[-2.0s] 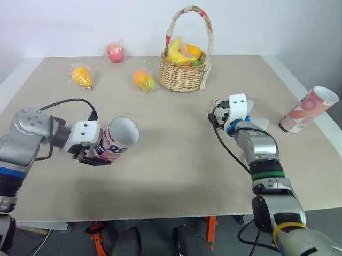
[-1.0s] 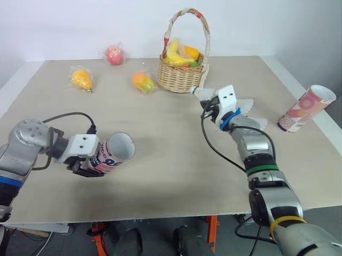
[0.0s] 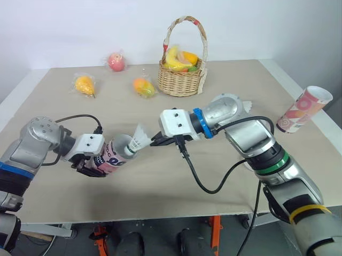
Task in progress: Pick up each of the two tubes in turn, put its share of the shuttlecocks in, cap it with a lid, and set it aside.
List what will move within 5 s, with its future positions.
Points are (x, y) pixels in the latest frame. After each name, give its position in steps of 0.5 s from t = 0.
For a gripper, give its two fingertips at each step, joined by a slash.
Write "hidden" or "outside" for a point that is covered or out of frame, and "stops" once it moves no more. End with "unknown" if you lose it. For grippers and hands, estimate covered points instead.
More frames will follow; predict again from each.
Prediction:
pink tube with dark lettering: (113, 155) (116, 154) (119, 155) (122, 155) stops
white shuttlecock: (137, 141) (123, 149) hidden hidden hidden hidden hidden hidden hidden hidden hidden
white shuttlecock: hidden hidden hidden (267, 128) (267, 128) (242, 130) (181, 136) (142, 138) (132, 146) (130, 149) (129, 149)
white shuttlecock: (240, 107) hidden hidden (254, 110) (254, 110) (254, 110) hidden (254, 110) hidden (254, 110) (252, 109)
round white lid: (255, 162) hidden hidden (269, 167) stops
left gripper: (106, 175)/(107, 155) (110, 174)/(110, 154) (113, 176)/(113, 155) (117, 177)/(117, 156) stops
right gripper: (150, 145)/(151, 140) (143, 160)/(135, 137) (191, 151)/(192, 135) (239, 142)/(250, 133) (259, 134)/(271, 130) (240, 134)/(247, 131) (185, 144)/(189, 139) (159, 140)/(161, 134) (189, 122)/(193, 113) (241, 123)/(251, 118) (244, 117)/(254, 114)

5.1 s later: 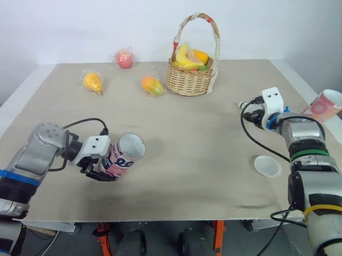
pink tube with dark lettering: (122, 156) (122, 156) (122, 156) (123, 155) (124, 154) (124, 154) (124, 154) (123, 153) (126, 152) (144, 151) (168, 152)
white shuttlecock: (252, 109) (219, 112) (186, 115) (152, 128) (134, 141) (132, 145) hidden (130, 145) (132, 143) (147, 141) (170, 142)
left gripper: (116, 179)/(116, 158) (117, 179)/(117, 158) (117, 180)/(117, 158) (119, 178)/(118, 157) (120, 178)/(119, 156) (120, 178)/(119, 156) (120, 178)/(119, 156) (119, 177)/(119, 156) (124, 176)/(123, 154) (144, 175)/(143, 153) (172, 175)/(171, 153)
right gripper: (242, 115)/(251, 113) (218, 120)/(225, 116) (194, 125)/(199, 120) (164, 135)/(167, 130) (147, 149)/(143, 132) (141, 148)/(137, 136) (128, 149)/(127, 145) (122, 148)/(121, 145) (154, 124)/(153, 115) (201, 126)/(203, 113) (245, 153)/(251, 139)

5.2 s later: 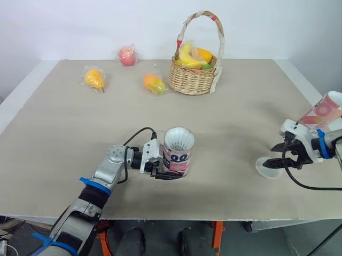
pink tube with dark lettering: (178, 152) (177, 153) (176, 153) (175, 154) (174, 154) (173, 154) (171, 155) (171, 155) stops
round white lid: (269, 167) (238, 158) (207, 148) (176, 138) (175, 139) (174, 140) (173, 141) (172, 140) (171, 140) stops
left gripper: (183, 175)/(182, 153) (182, 176)/(181, 153) (181, 177)/(180, 154) (181, 177)/(180, 154) (179, 177)/(178, 154) (177, 177)/(177, 154) (176, 178)/(176, 155) (176, 178)/(176, 155) (175, 177)/(175, 155) (176, 177)/(176, 155) (176, 177)/(174, 152)
right gripper: (262, 164)/(270, 150) (231, 153)/(236, 142) (199, 142)/(201, 135) (168, 131)/(167, 127) (169, 132)/(167, 128) (169, 134)/(164, 123) (170, 135)/(161, 117) (170, 132)/(168, 124) (167, 144)/(164, 139) (174, 139)/(169, 123) (206, 160)/(203, 133)

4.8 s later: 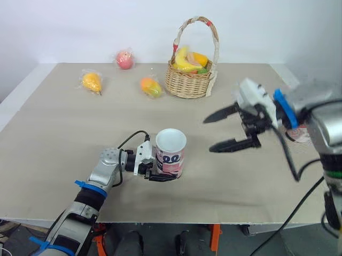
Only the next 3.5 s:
pink tube with dark lettering: (170, 154) (167, 150) (165, 156) (172, 146) (180, 136) (204, 127) (254, 117) (275, 113)
round white lid: (171, 140) (168, 137) (165, 143) (173, 132) (181, 121) (208, 110) (265, 99) (288, 95)
left gripper: (177, 178)/(176, 154) (174, 175)/(172, 149) (136, 186)/(136, 161) (146, 172)/(144, 145) (157, 158)/(152, 130) (171, 143)/(164, 117) (191, 128)/(182, 106) (193, 124)/(182, 104)
right gripper: (209, 150)/(203, 122) (201, 174)/(204, 150) (184, 178)/(186, 154) (181, 166)/(185, 145) (178, 153)/(183, 136) (194, 140)/(203, 127) (238, 125)/(255, 117) (256, 135)/(276, 130)

